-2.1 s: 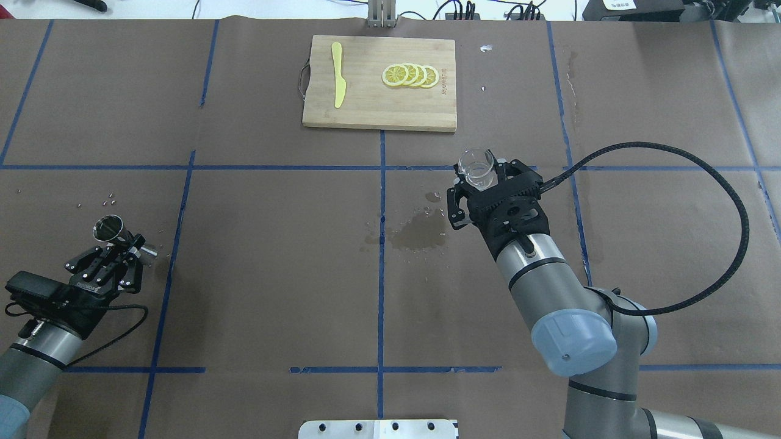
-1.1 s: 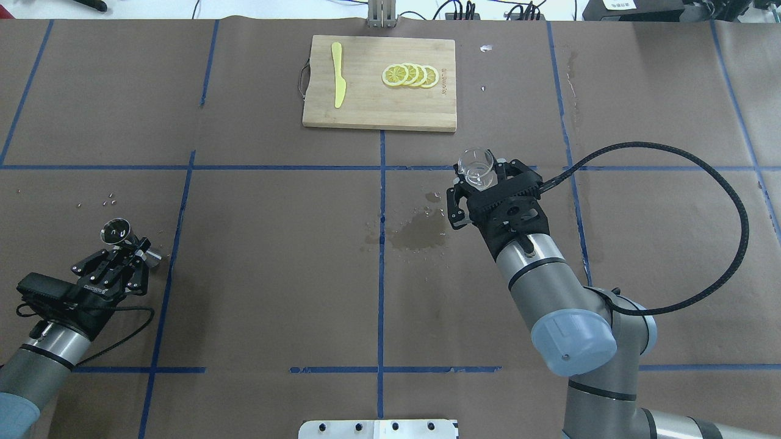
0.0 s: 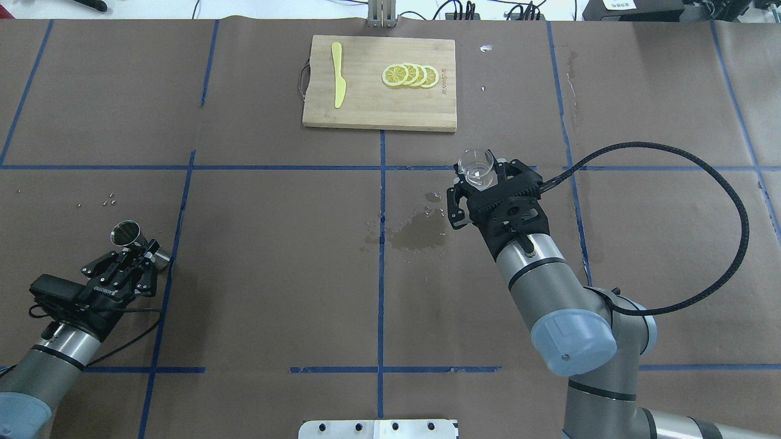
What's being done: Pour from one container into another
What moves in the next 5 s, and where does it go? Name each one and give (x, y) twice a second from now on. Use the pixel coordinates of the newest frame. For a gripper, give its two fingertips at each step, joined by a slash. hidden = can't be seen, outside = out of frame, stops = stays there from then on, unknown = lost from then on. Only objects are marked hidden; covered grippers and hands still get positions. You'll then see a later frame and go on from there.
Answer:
robot's left gripper: (146, 241)/(155, 244) (146, 241)/(155, 244) (146, 242)/(155, 244) (146, 242)/(156, 245) (147, 243)/(157, 245) (146, 242)/(159, 246) (139, 241)/(164, 248) (128, 239)/(168, 249) (114, 232)/(157, 242) (97, 226)/(139, 237) (90, 214)/(130, 233)

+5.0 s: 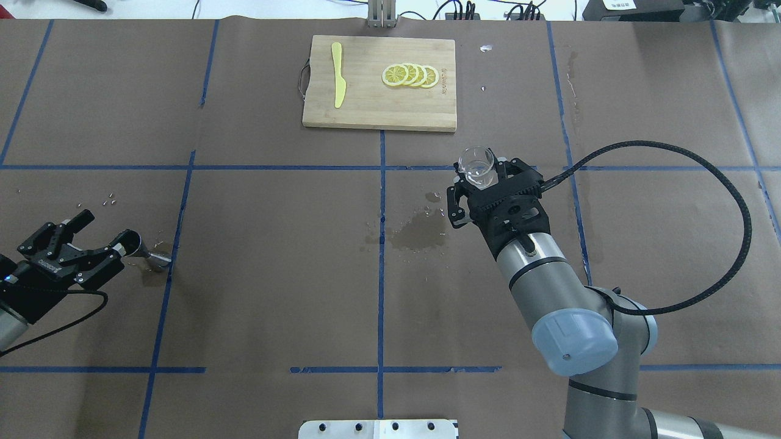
clear glass measuring cup: (477, 168) (477, 168) (477, 168) (479, 168) (480, 168) (480, 168) (483, 169) (519, 178) (558, 189) (576, 210) (580, 234)
robot's left gripper: (92, 215)/(131, 233) (68, 190)/(106, 218) (16, 172)/(53, 203) outside outside outside outside outside outside stops
robot's right gripper: (457, 163)/(485, 150) (457, 163)/(485, 151) (458, 163)/(486, 151) (458, 161)/(486, 149) (458, 161)/(486, 150) (458, 162)/(486, 150) (459, 162)/(487, 150) (494, 171)/(522, 159) (546, 186)/(573, 179) (561, 208)/(586, 205) (558, 225)/(583, 223)

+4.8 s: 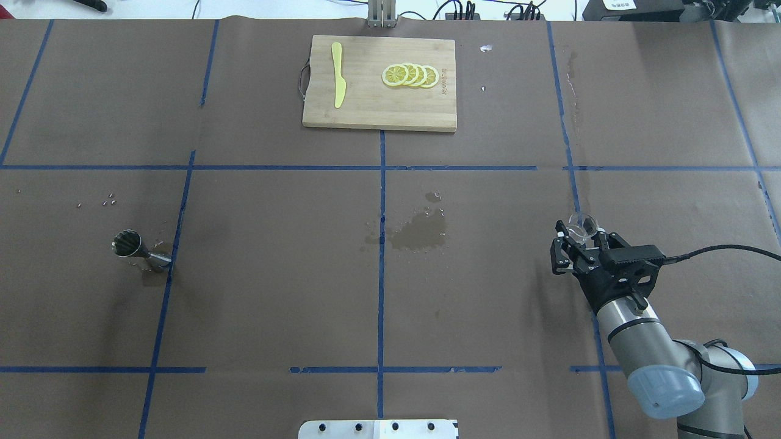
clear glass measuring cup: (580, 232) (582, 238) (586, 242) (590, 243) (595, 244) stops
robot's right gripper: (559, 221)/(583, 219) (561, 228)/(585, 226) (566, 229)/(590, 228) (570, 230)/(594, 229) (572, 231)/(597, 230) (562, 235)/(606, 233) (561, 235)/(606, 233) (567, 228)/(612, 227) (576, 207)/(623, 206) (583, 178)/(629, 175) (624, 135)/(673, 129)

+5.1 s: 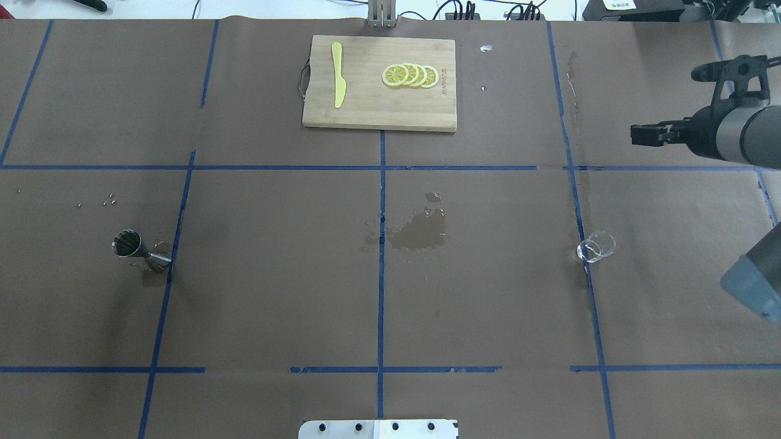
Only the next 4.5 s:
robot's right gripper: (638, 128)/(688, 120) (726, 121)/(776, 109) outside outside outside outside outside stops

